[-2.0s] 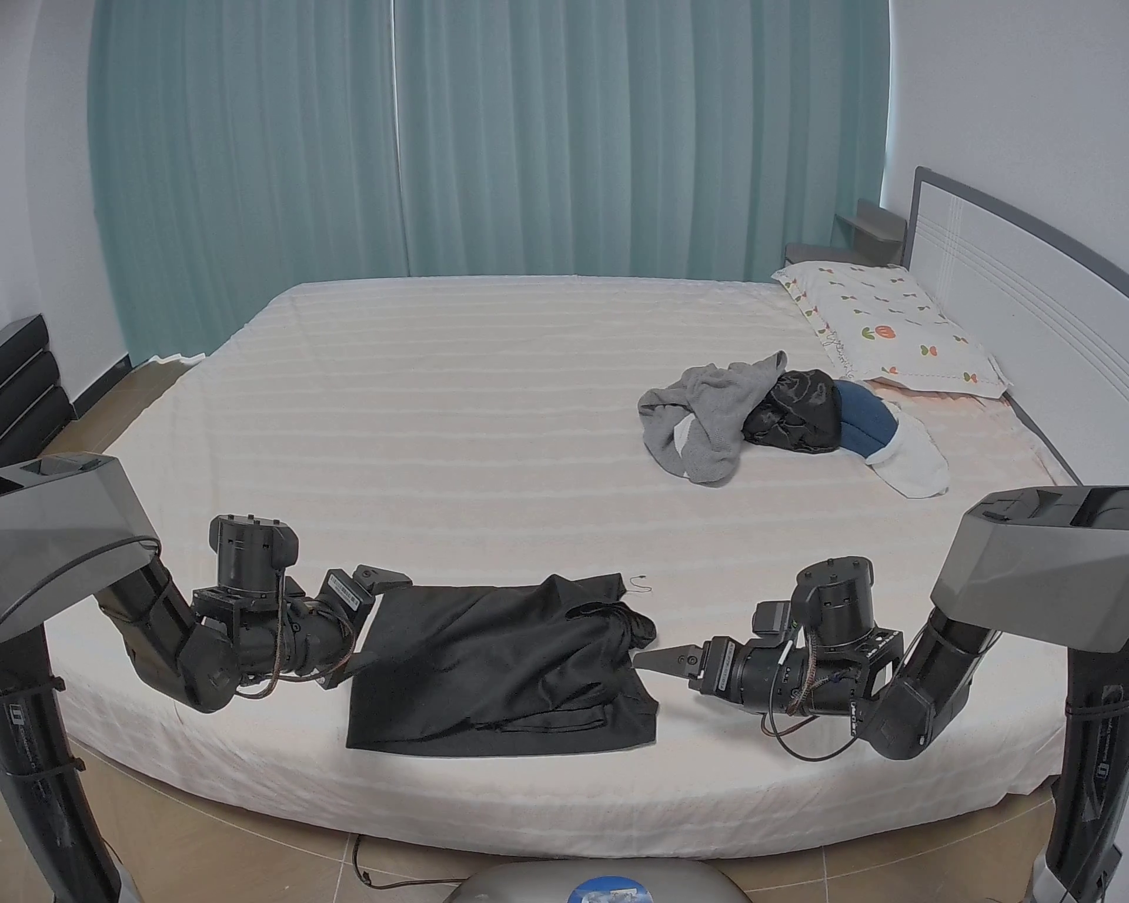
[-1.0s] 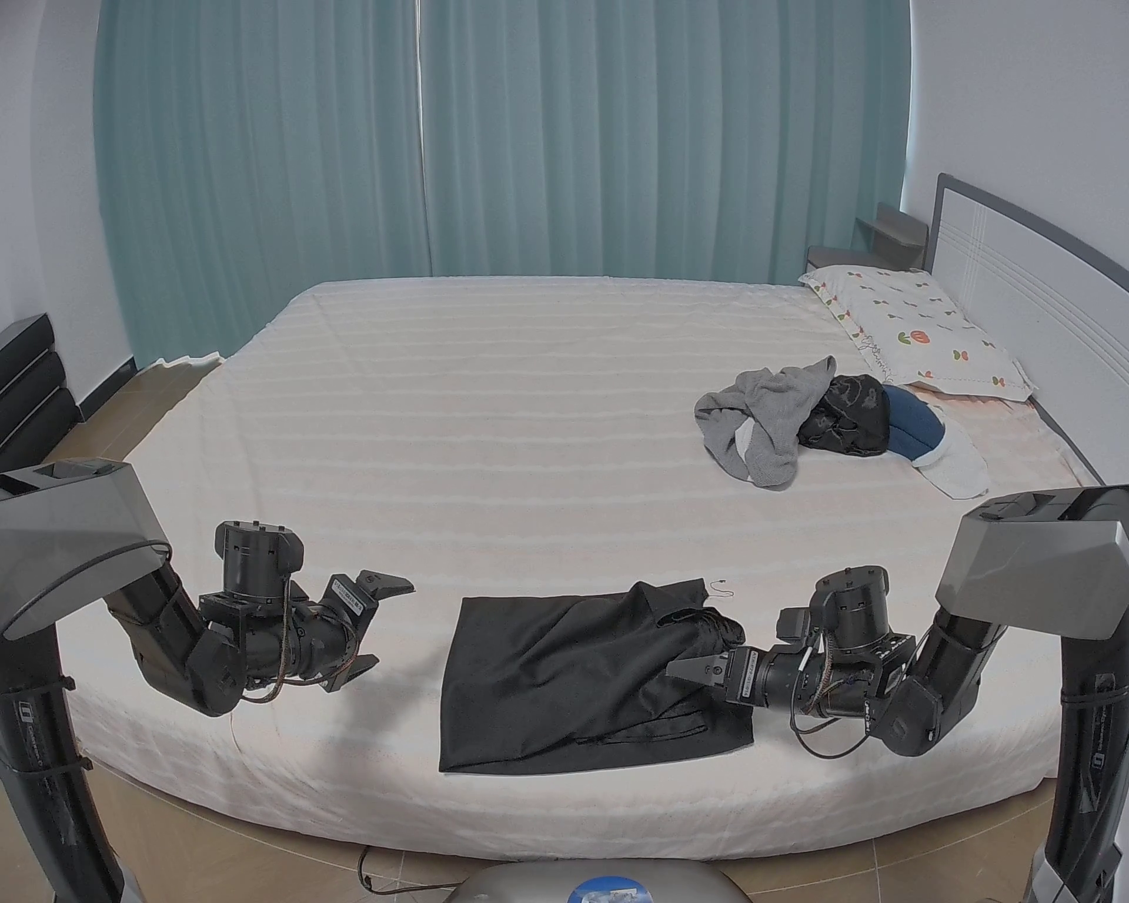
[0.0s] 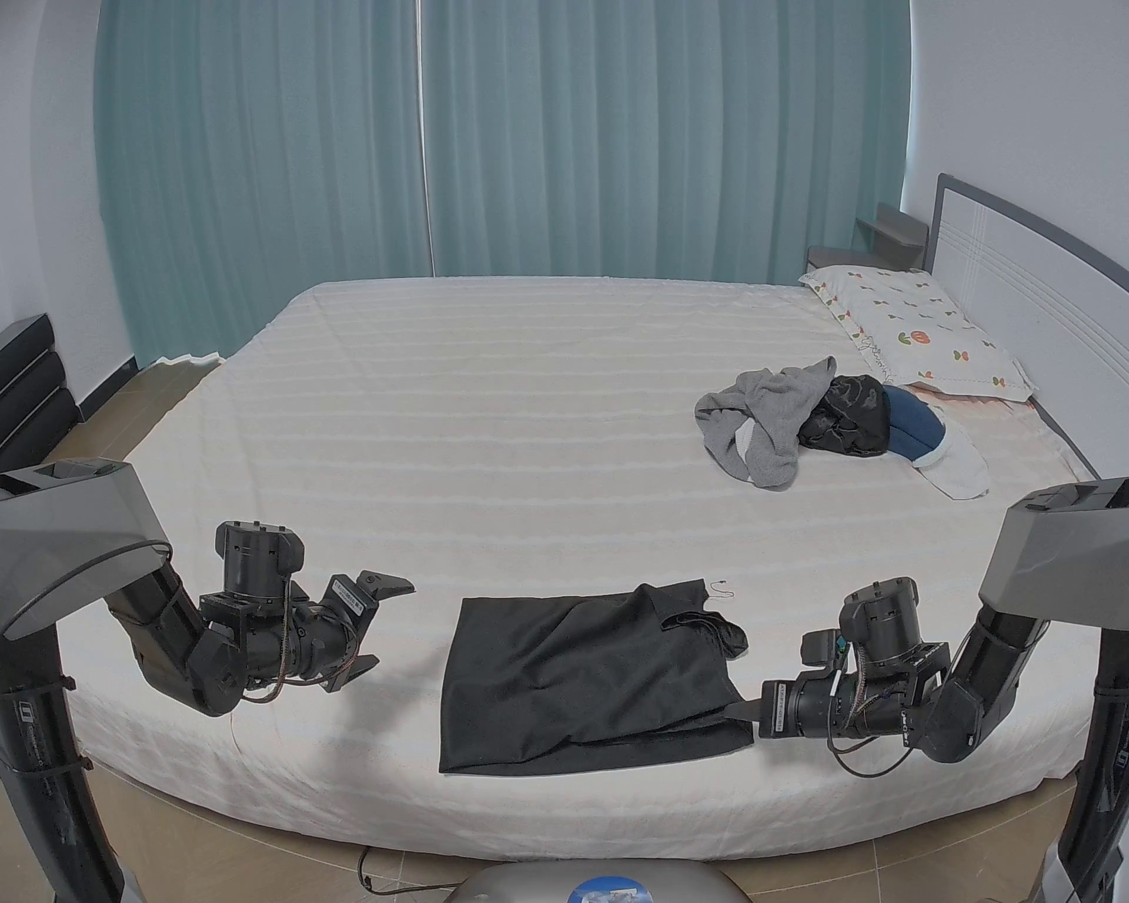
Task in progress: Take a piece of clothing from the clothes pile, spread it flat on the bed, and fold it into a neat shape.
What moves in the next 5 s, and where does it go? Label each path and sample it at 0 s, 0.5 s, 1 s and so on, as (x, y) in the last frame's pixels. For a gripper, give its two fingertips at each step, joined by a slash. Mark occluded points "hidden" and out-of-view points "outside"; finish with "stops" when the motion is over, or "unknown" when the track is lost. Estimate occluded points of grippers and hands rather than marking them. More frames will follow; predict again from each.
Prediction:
black folded garment: (593, 681) (594, 682) (596, 687) (599, 715) stops
robot's left gripper: (376, 658)/(410, 589) (376, 658)/(411, 589) (376, 656)/(410, 587) (377, 657)/(411, 589) (377, 656)/(412, 588) (395, 646)/(431, 579) (439, 647)/(497, 602) (462, 634)/(478, 623) (458, 633)/(461, 630) (451, 632)/(454, 630) (447, 634)/(450, 632)
robot's right gripper: (731, 704)/(734, 704) (736, 708)/(766, 704) (680, 620)/(734, 643) (637, 639)/(691, 666) (641, 617)/(696, 646) (690, 567)/(740, 601) (692, 578)/(741, 612) (684, 580)/(732, 615) (677, 588)/(721, 619) (718, 599)/(721, 601) (729, 596)/(731, 598)

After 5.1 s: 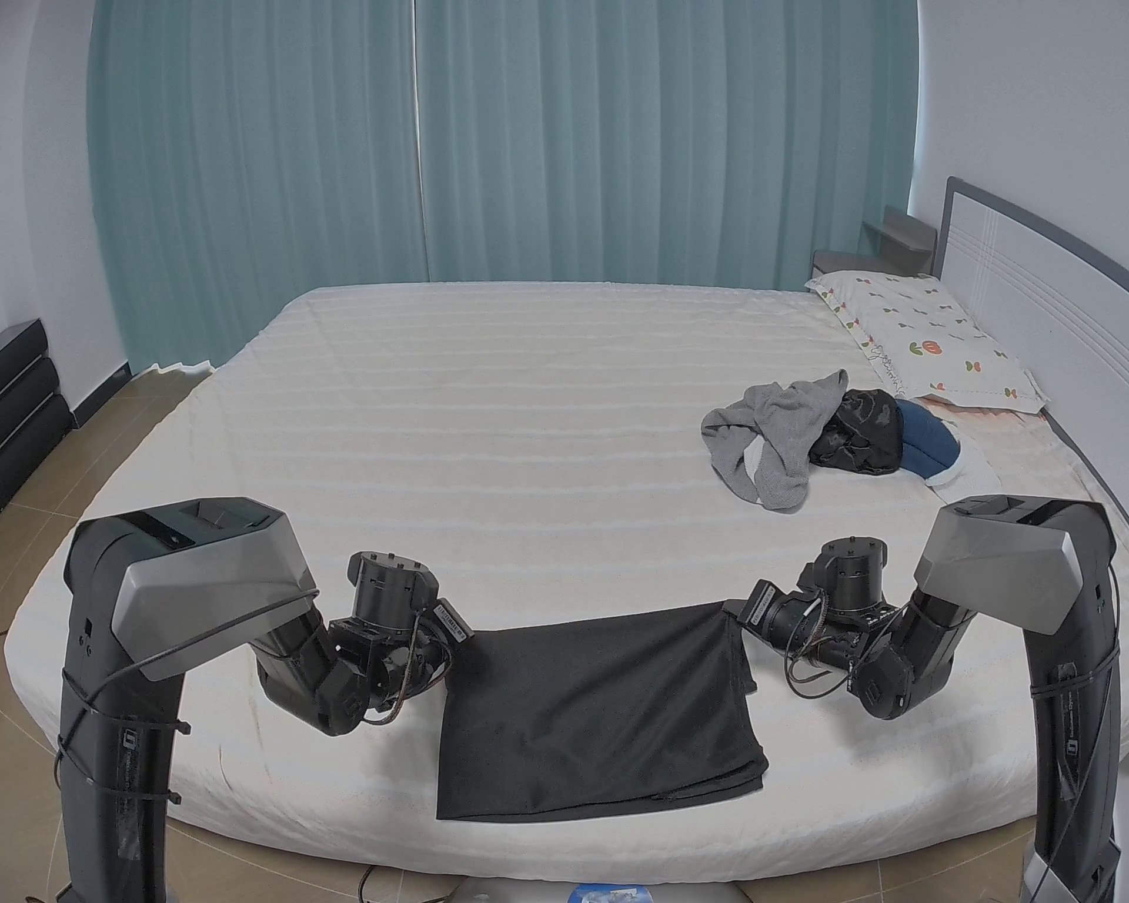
robot's left gripper: (445, 633)/(448, 630) (435, 641)/(455, 624) (412, 652)/(464, 601) (395, 639)/(442, 584) stops
robot's right gripper: (730, 597)/(733, 599) (721, 596)/(738, 609) (709, 654)/(760, 678) (705, 710)/(760, 723) (740, 736)/(745, 736) (756, 746)/(759, 745) (737, 741)/(795, 733) (709, 608)/(758, 637) (704, 593)/(747, 624) (743, 603)/(745, 605) (747, 605)/(750, 607)

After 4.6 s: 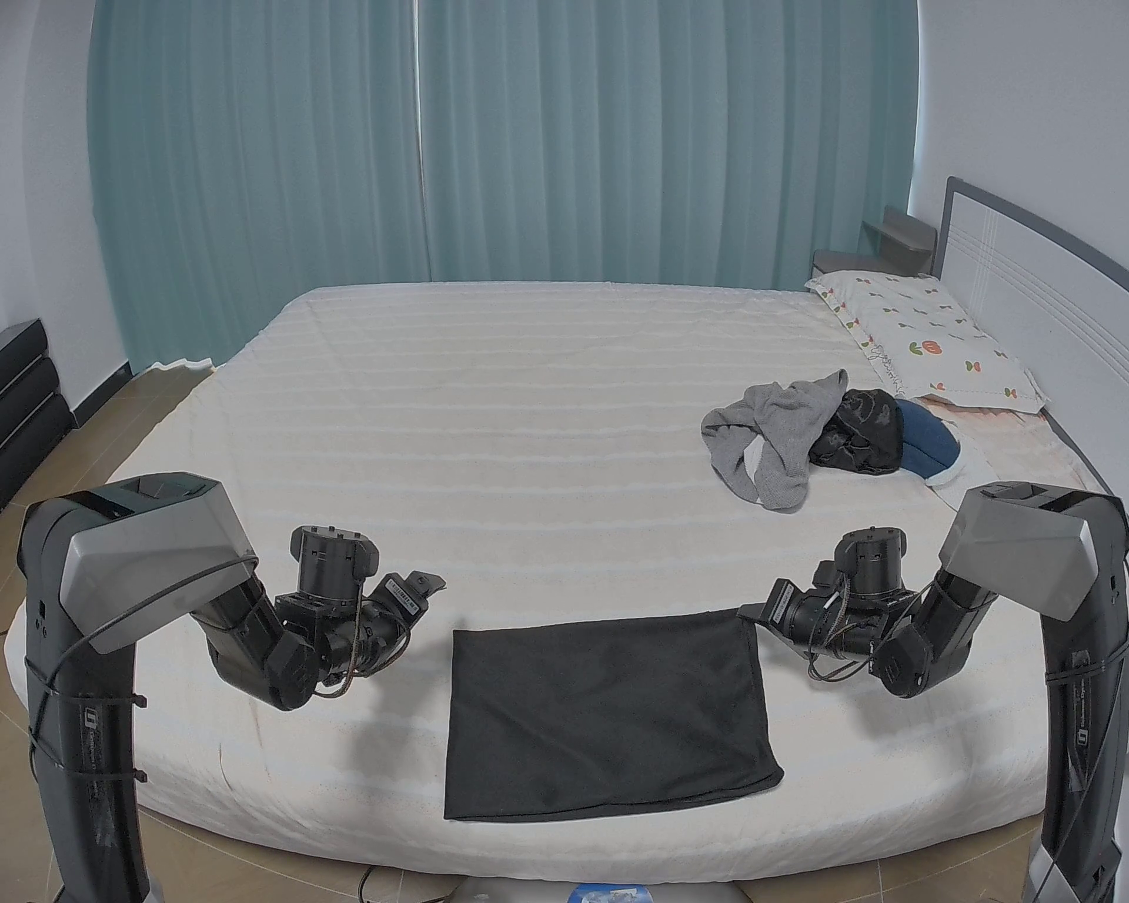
black folded garment: (610, 716) (610, 717) (610, 716) (610, 704) (609, 690) (609, 690) (609, 690) (609, 690) (609, 690) (604, 688) (594, 687)
robot's left gripper: (393, 640)/(440, 585) (393, 640)/(440, 585) (395, 645)/(443, 590) (405, 657)/(455, 604) (424, 679)/(487, 644) (453, 683)/(519, 654) (482, 670)/(486, 668) (481, 664)/(484, 661) (476, 664)/(480, 661) (465, 659)/(468, 656) (449, 648)/(453, 645)
robot's right gripper: (744, 602)/(746, 604) (747, 605)/(751, 609) (730, 587)/(769, 630) stops

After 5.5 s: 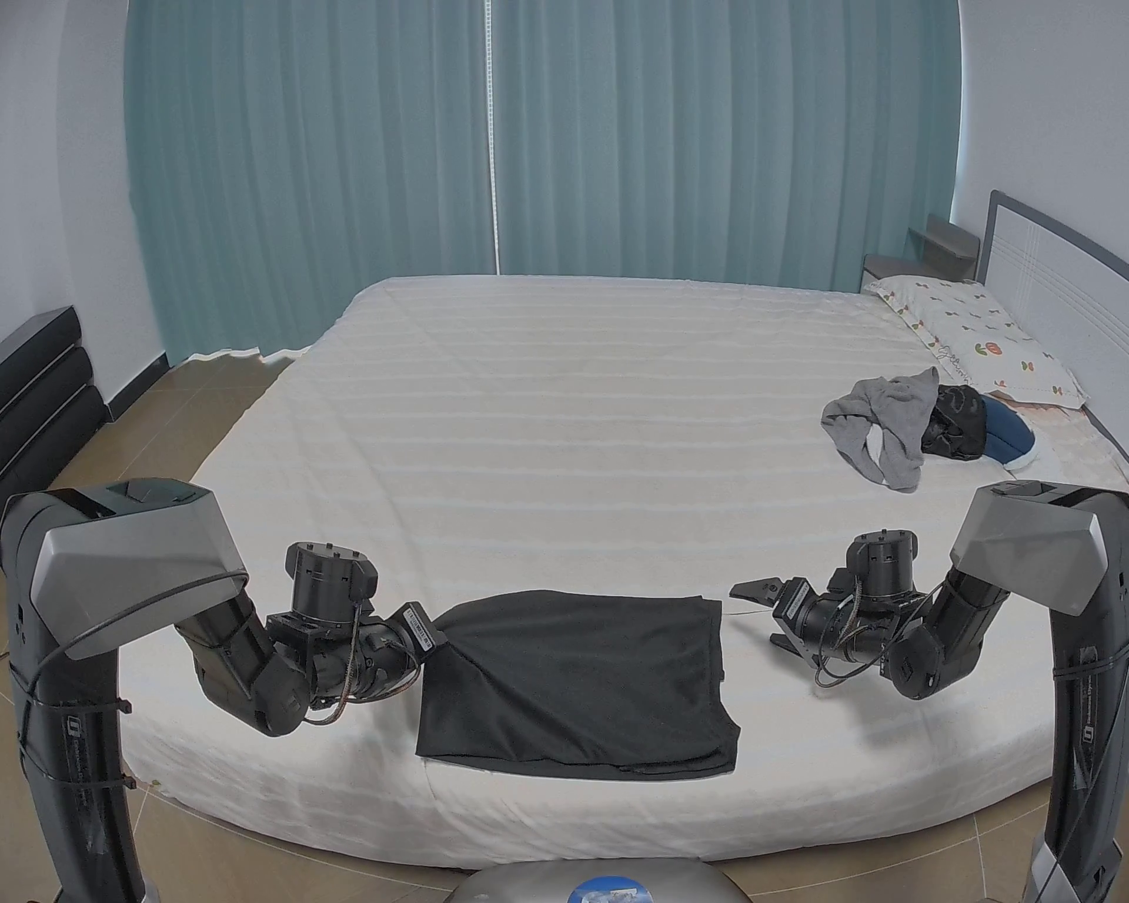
black folded garment: (577, 684) (583, 690) (589, 696) stops
robot's left gripper: (436, 641)/(439, 638) (438, 650)/(442, 647) (450, 666)/(454, 663) (421, 682)/(480, 641) (389, 655)/(444, 607) (335, 605)/(392, 548) (217, 543)/(283, 493) (91, 527)/(155, 491) (11, 602)/(72, 600) outside/(19, 678) outside
robot's right gripper: (737, 583)/(774, 630) (737, 582)/(774, 628) (732, 585)/(770, 632) (727, 591)/(766, 637) (726, 582)/(774, 618) (767, 555)/(820, 591) (868, 529)/(926, 555) (974, 549)/(1027, 556) (1062, 622)/(1107, 599) (1076, 757)/outside (1087, 775)/outside

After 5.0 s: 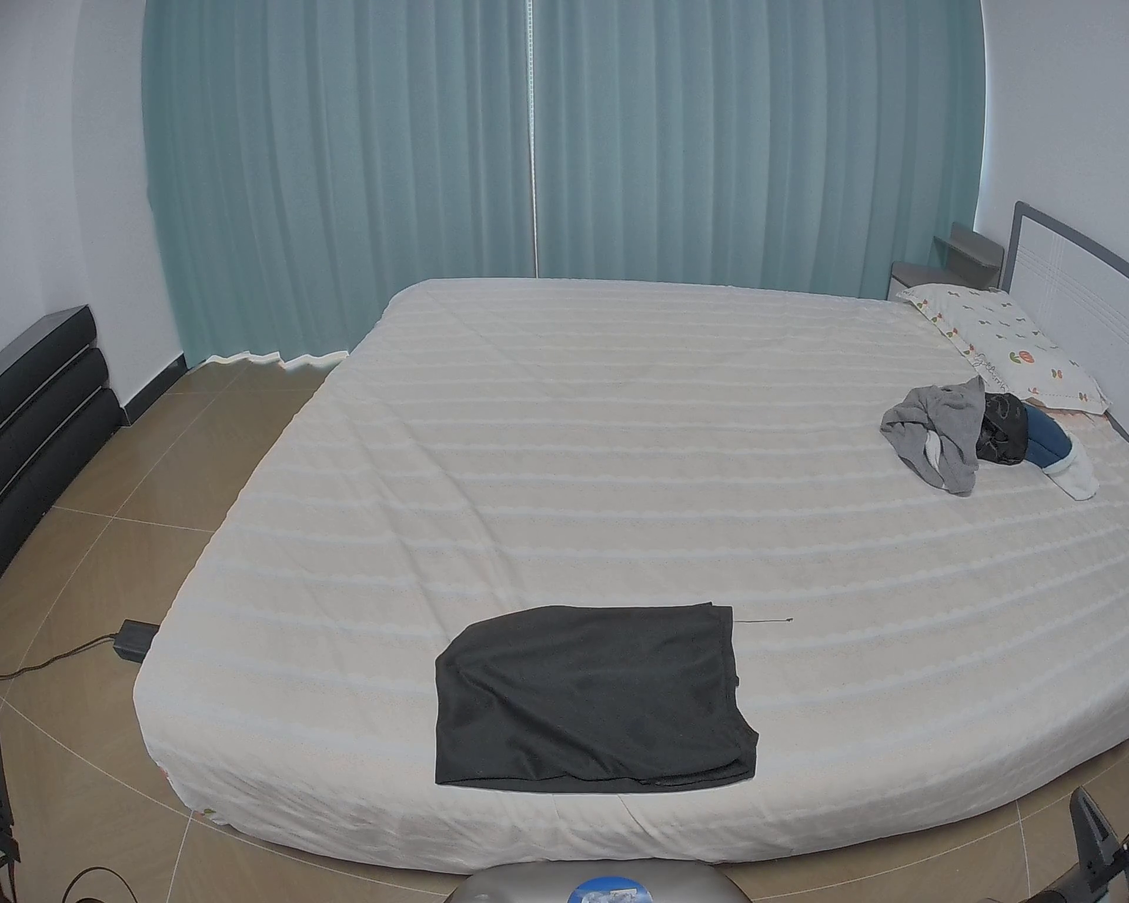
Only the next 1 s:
robot's left gripper: outside outside/(19, 704) (39, 740)/(116, 780)
robot's right gripper: (1087, 775)/outside (1113, 716)/outside (1075, 744)/outside

